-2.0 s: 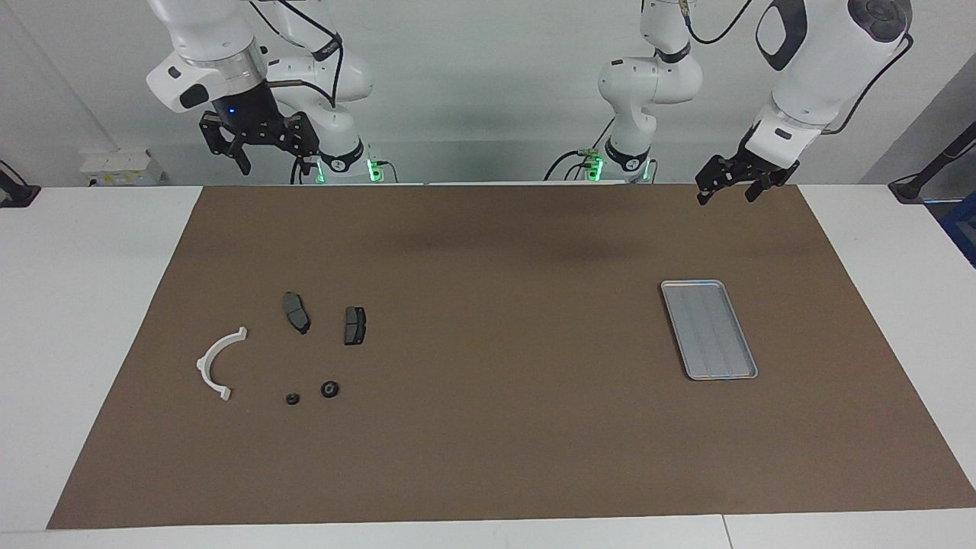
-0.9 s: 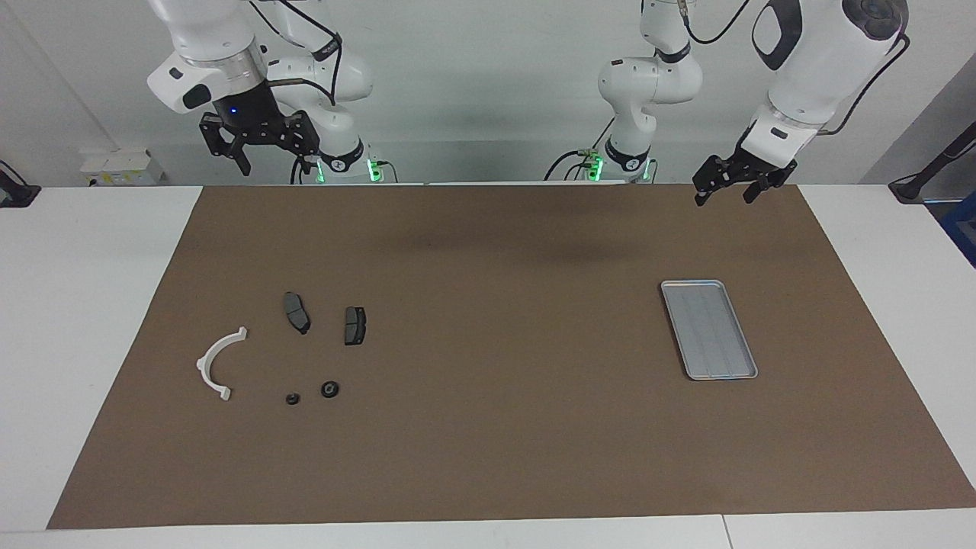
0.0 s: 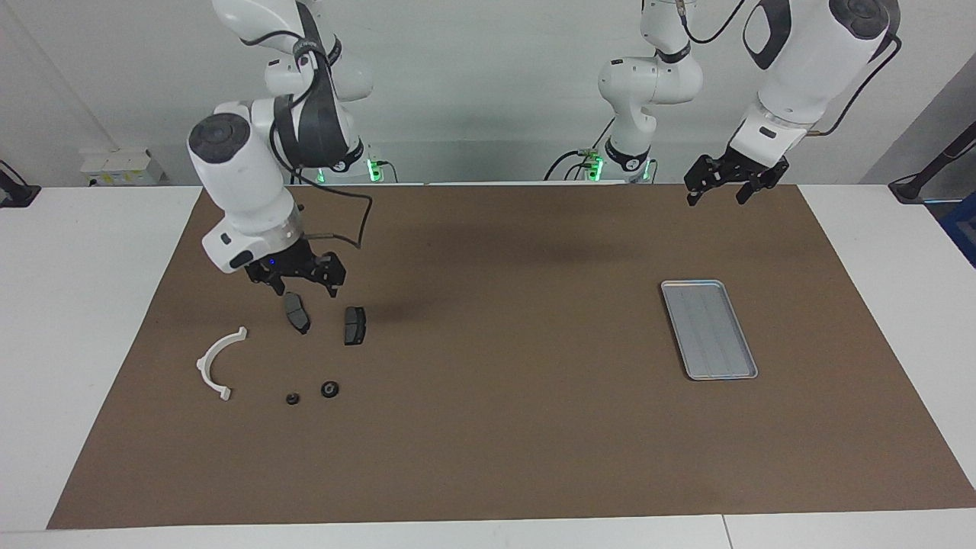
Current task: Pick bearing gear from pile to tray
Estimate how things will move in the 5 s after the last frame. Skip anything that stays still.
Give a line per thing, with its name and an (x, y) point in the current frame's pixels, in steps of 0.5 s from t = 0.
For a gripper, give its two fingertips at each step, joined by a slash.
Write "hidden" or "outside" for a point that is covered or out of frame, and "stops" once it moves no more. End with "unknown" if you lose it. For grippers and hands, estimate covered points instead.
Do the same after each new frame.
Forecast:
larger black bearing gear: (329, 389) (329, 389) (329, 389) (329, 389) (329, 389) hidden hidden hidden (501, 277) (533, 304) (526, 313)
robot's right gripper: (284, 292)/(332, 294) (306, 351)/(350, 356) (308, 384)/(351, 389) (308, 390)/(348, 396) (310, 394)/(346, 400) (321, 398)/(340, 401) (317, 382)/(332, 385) (361, 301)/(377, 304) (490, 270)/(503, 277) (523, 301)/(534, 309) (518, 317)/(529, 324)

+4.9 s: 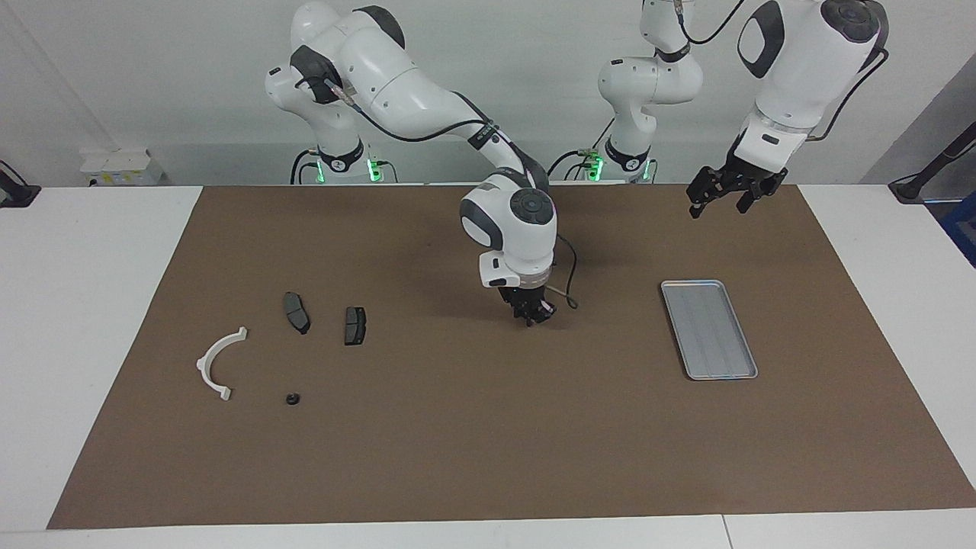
larger black bearing gear: (526, 313) (526, 313) (526, 313) (526, 313) (526, 313) (526, 313) (526, 313) (526, 313) (526, 313) (527, 314) (648, 301)
robot's left gripper: (697, 214)/(741, 209) (697, 214)/(739, 207) (672, 221)/(714, 213) (565, 280)/(605, 270) (522, 314)/(560, 302) (516, 323)/(554, 312) (512, 321)/(548, 308) (512, 321)/(546, 305) (513, 322)/(543, 308) (525, 321)/(537, 315) (620, 320)/(634, 314)
robot's right gripper: (518, 317)/(529, 324) (511, 316)/(527, 326) (441, 307)/(479, 330) (296, 337)/(343, 352) (269, 369)/(312, 383) (267, 390)/(308, 403) (272, 393)/(313, 406) (276, 396)/(312, 409) (282, 400)/(300, 407) (284, 400)/(294, 404) (283, 346)/(294, 350)

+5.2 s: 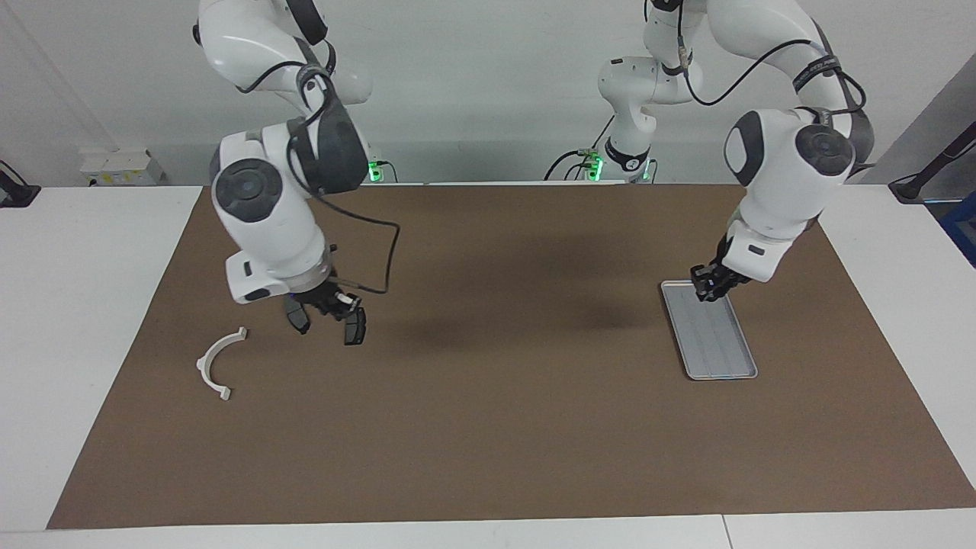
smaller black bearing gear: hidden (484, 296) (523, 324) (523, 331) hidden (523, 331) stops
robot's left gripper: (698, 299)/(714, 295) (706, 297)/(722, 296) (703, 295)/(718, 295) (695, 300)/(709, 300) (693, 304)/(708, 304) (690, 307)/(705, 306) (685, 300)/(717, 300) (626, 297)/(657, 285) (573, 305)/(596, 286) (523, 316)/(544, 296) (520, 329)/(540, 308)
robot's right gripper: (324, 313)/(336, 318) (475, 289)/(484, 296) (516, 321)/(524, 327) (518, 333)/(526, 339) (510, 330)/(526, 343) (449, 334)/(482, 360) (356, 339)/(398, 358) (295, 348)/(343, 356) (249, 323)/(303, 324) (242, 243)/(298, 244) (258, 208)/(313, 209)

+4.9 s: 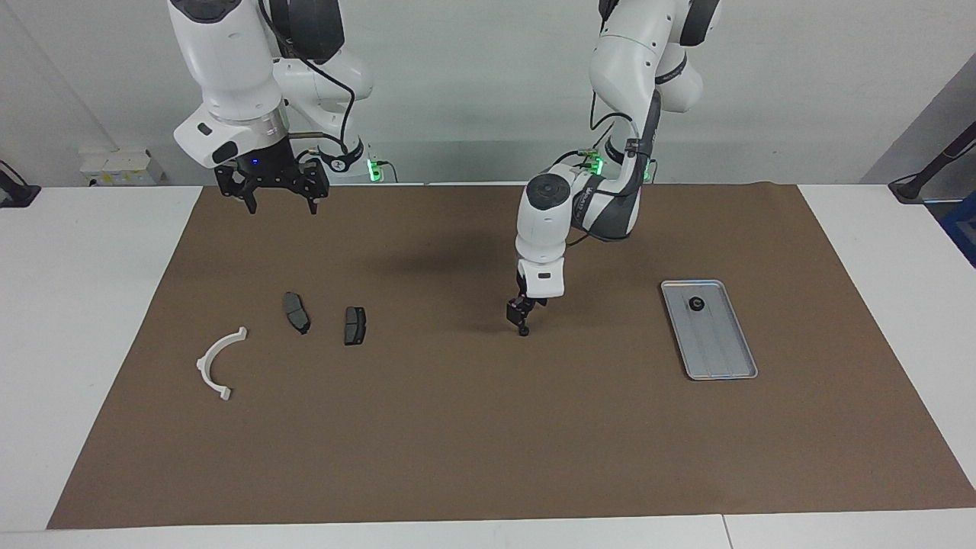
smaller black bearing gear: (523, 331) (523, 331) (523, 331) (523, 331) (523, 331) (523, 331) (523, 331) (593, 323) (715, 311) (721, 321) (709, 328)
robot's left gripper: (520, 327)/(540, 306) (522, 340)/(542, 319) (519, 347)/(539, 326) (520, 345)/(538, 326) (519, 343)/(535, 326) (518, 341)/(533, 325) (523, 335)/(530, 328) (568, 342)/(576, 336) (733, 312)/(743, 309) (722, 326)/(732, 325) (708, 332)/(718, 331)

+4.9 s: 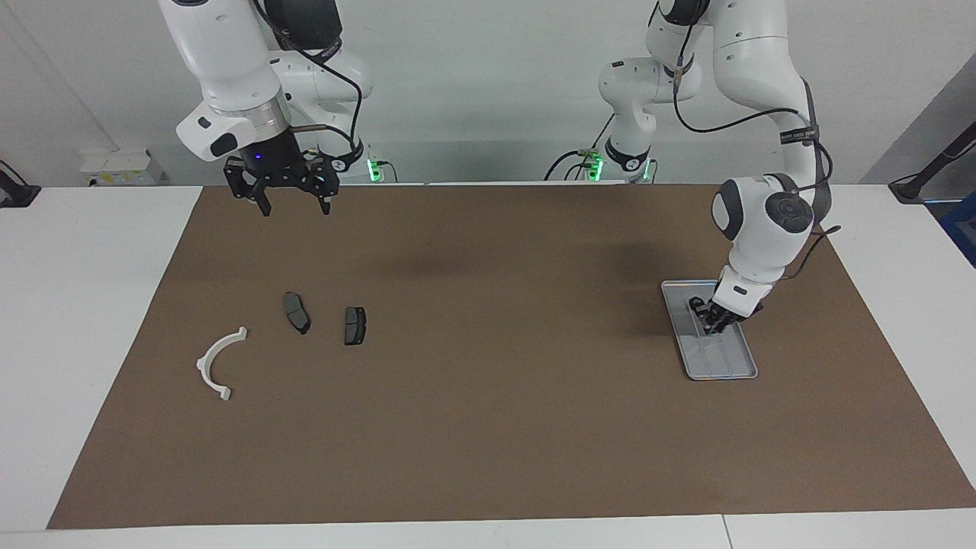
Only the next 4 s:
robot's left gripper: (709, 332)/(719, 330) (703, 333)/(713, 331) (699, 322)/(737, 316) (749, 223)/(796, 216) (738, 163)/(787, 160) (718, 177)/(767, 175) stops

